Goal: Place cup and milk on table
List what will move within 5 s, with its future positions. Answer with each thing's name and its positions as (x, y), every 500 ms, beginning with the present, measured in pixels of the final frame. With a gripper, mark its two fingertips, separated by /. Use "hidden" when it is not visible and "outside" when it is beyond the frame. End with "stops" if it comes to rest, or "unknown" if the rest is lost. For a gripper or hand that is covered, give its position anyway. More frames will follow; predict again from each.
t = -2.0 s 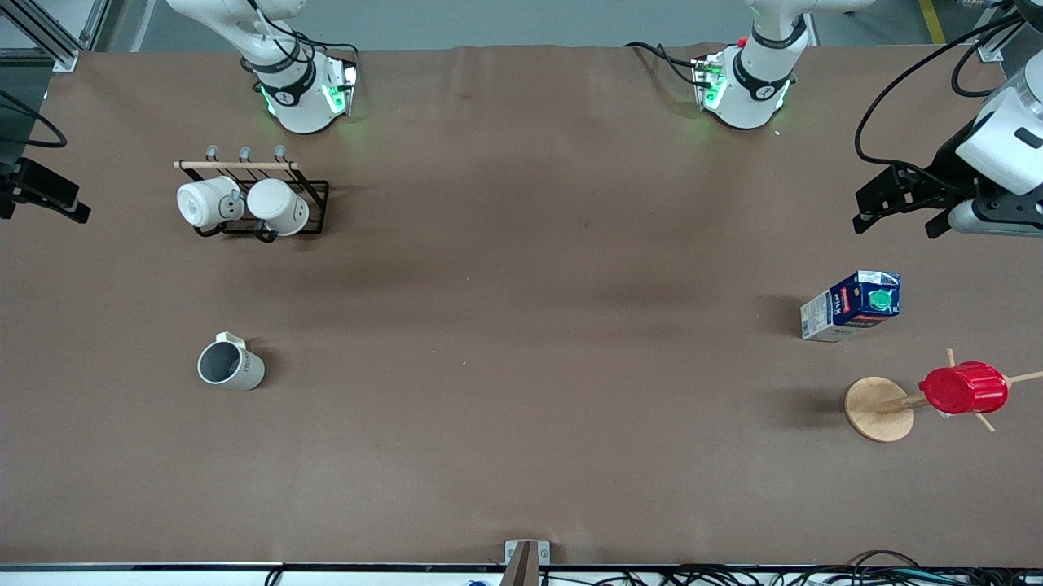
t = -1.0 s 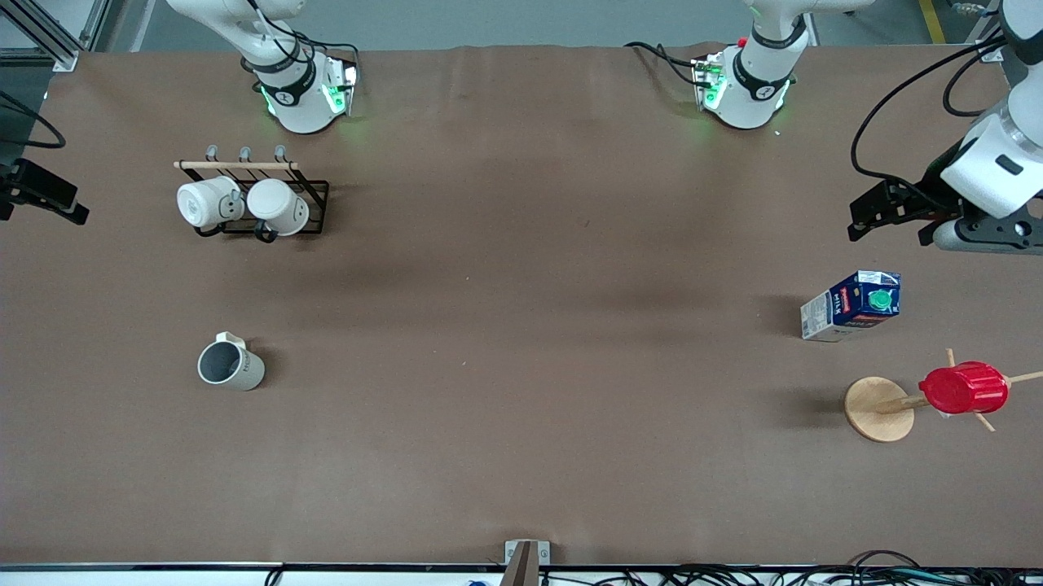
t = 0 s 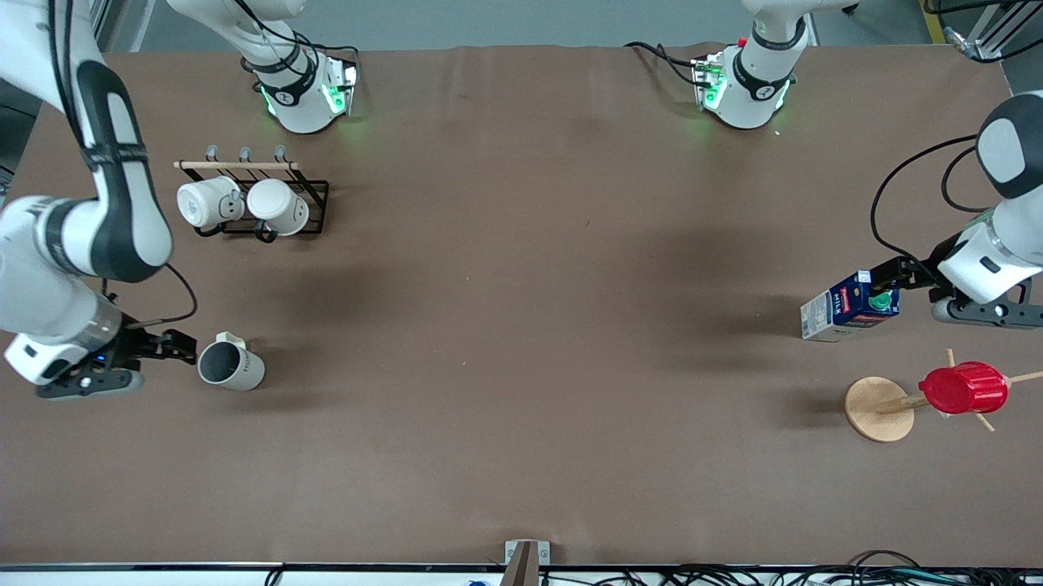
grey mug: (230, 363) (230, 363) (269, 356) (318, 347) (368, 339) (450, 318) (503, 313) (527, 309) stops
blue and white milk carton: (851, 306) (851, 306) (851, 306) (851, 306) (851, 306) (851, 306) (851, 306) (850, 306) (845, 308) (819, 315) (749, 316)
robot's left gripper: (874, 292)/(930, 297) (872, 304)/(925, 306) (858, 304)/(908, 306) (848, 308)/(897, 310) (852, 305)/(899, 305) (850, 304)/(896, 305) (850, 302)/(887, 303) (852, 301)/(883, 302) (851, 302)/(881, 303) (831, 308)/(862, 312) (749, 305)/(779, 309)
robot's right gripper: (137, 366)/(189, 359) (169, 379)/(215, 369) (193, 376)/(212, 372) (205, 373)/(208, 373) (321, 352)/(324, 352) (423, 323)/(426, 322) (481, 318)/(483, 317) (507, 310)/(510, 310) (498, 312)/(523, 311) (431, 326)/(482, 331) (217, 314)/(277, 333)

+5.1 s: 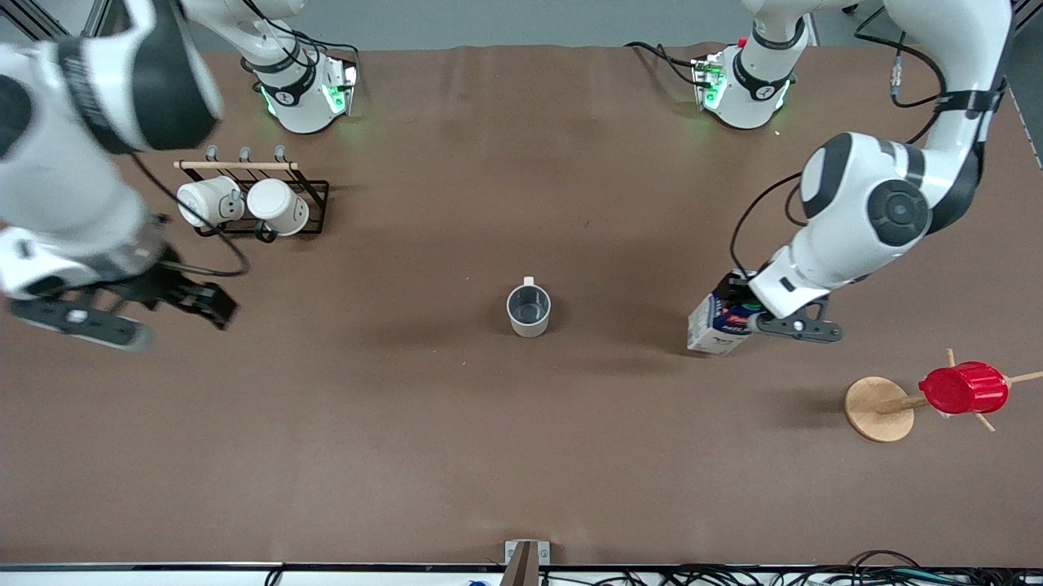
blue and white milk carton: (724, 314) (644, 308) (604, 298) (586, 293) stops
robot's left gripper: (726, 304)/(757, 309) (639, 298)/(669, 301) (594, 281)/(623, 284) (575, 277)/(604, 280) (570, 284)/(600, 287) (566, 284)/(605, 288) (576, 280)/(629, 282) (631, 288)/(689, 286) (679, 281)/(739, 282) (760, 253)/(823, 256) (819, 220)/(886, 229)
robot's right gripper: (156, 304)/(219, 322) (12, 216)/(84, 228) (20, 200)/(93, 211) (22, 201)/(95, 212) (25, 201)/(96, 212) (25, 201)/(96, 212) (24, 202)/(96, 211) stops

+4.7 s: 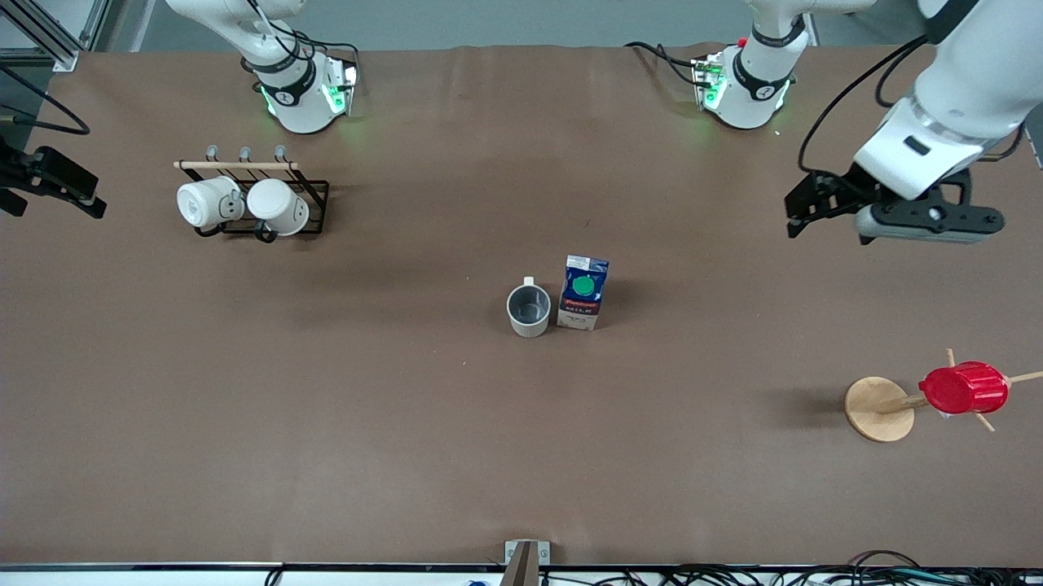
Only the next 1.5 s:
robot's left gripper: (792, 233)/(858, 240) (833, 217)/(903, 226) (870, 194)/(942, 201) (882, 197)/(953, 202)

